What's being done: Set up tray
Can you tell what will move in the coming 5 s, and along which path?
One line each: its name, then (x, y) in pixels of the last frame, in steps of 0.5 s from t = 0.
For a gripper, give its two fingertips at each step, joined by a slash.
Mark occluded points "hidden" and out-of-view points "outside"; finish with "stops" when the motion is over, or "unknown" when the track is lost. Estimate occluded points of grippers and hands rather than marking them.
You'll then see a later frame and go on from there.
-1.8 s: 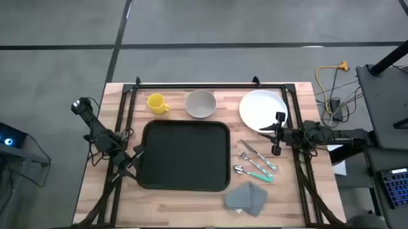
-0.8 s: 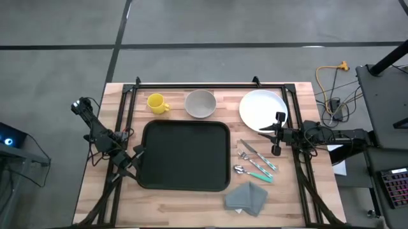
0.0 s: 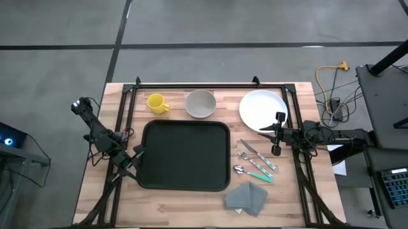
robot's left gripper: (142, 177)/(139, 180) (142, 177)/(139, 180) (142, 177)/(139, 180) (142, 177)/(139, 180) (142, 177)/(139, 180) (142, 177)/(139, 180) (142, 177)/(139, 180) (150, 159)/(149, 163) (154, 138)/(155, 142) (155, 122)/(157, 125) (158, 113)/(160, 116)

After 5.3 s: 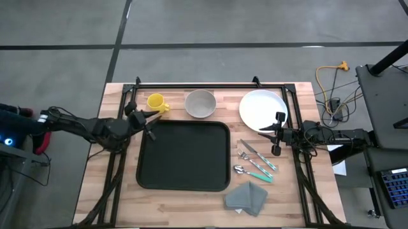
yellow mug: (157, 104) (157, 104) (157, 104) (157, 104) (157, 104) (157, 104) (156, 103) (157, 105) (158, 108) (158, 112) (158, 118)
robot's left gripper: (159, 111)/(161, 114) (156, 104)/(158, 107) (157, 100)/(159, 102) (158, 102)/(161, 104) (159, 103)/(161, 105) (158, 103)/(160, 105) (158, 105)/(159, 105) (158, 105)/(158, 105) (161, 107)/(161, 107) (161, 113)/(161, 113) (163, 123)/(163, 123)

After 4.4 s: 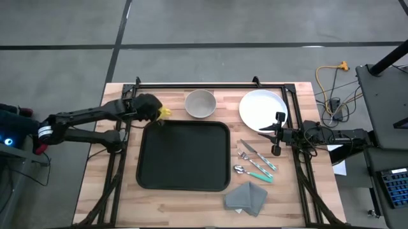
yellow mug: (158, 111) (158, 117) (158, 123) (157, 128) (156, 127) stops
robot's left gripper: (160, 111)/(160, 111) (163, 122)/(163, 122) (161, 126)/(161, 126) (158, 129)/(158, 129) (157, 128)/(157, 128) (157, 128)/(157, 128) (157, 128)/(157, 129) (157, 128)/(157, 129) (154, 127)/(157, 132) (153, 125)/(157, 133) (155, 122)/(160, 131)

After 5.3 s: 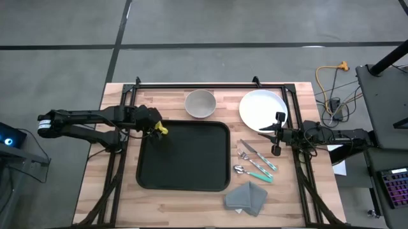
robot's left gripper: (156, 121)/(161, 130) (169, 136)/(171, 145) (166, 171)/(160, 182) (153, 187)/(143, 197) (143, 177)/(131, 187) (131, 166)/(119, 176) (131, 165)/(120, 176) (135, 169)/(124, 179) (139, 172)/(128, 182) (141, 174)/(131, 183) (143, 175)/(133, 184)

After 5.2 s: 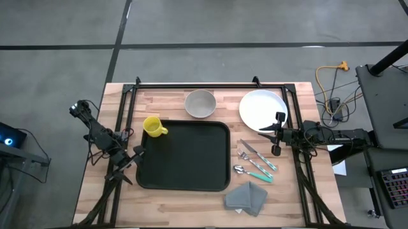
robot's right gripper: (258, 133)/(258, 130) (258, 133)/(258, 130) (258, 133)/(258, 130) (260, 131)/(260, 128) (287, 116)/(288, 113) (295, 110)/(296, 106) (281, 106)/(281, 103) (254, 97)/(255, 94) (247, 103)/(248, 100) (240, 110)/(241, 108) (240, 117)/(241, 114)

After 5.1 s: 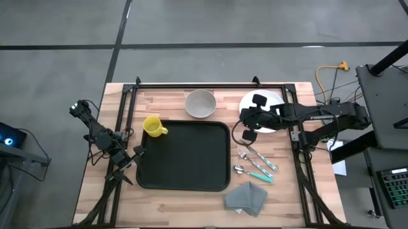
robot's right gripper: (242, 117)/(243, 114) (249, 121)/(250, 119) (253, 130)/(254, 127) (254, 131)/(255, 129) (254, 130)/(255, 128) (253, 132)/(254, 130) (253, 131)/(254, 129) stops

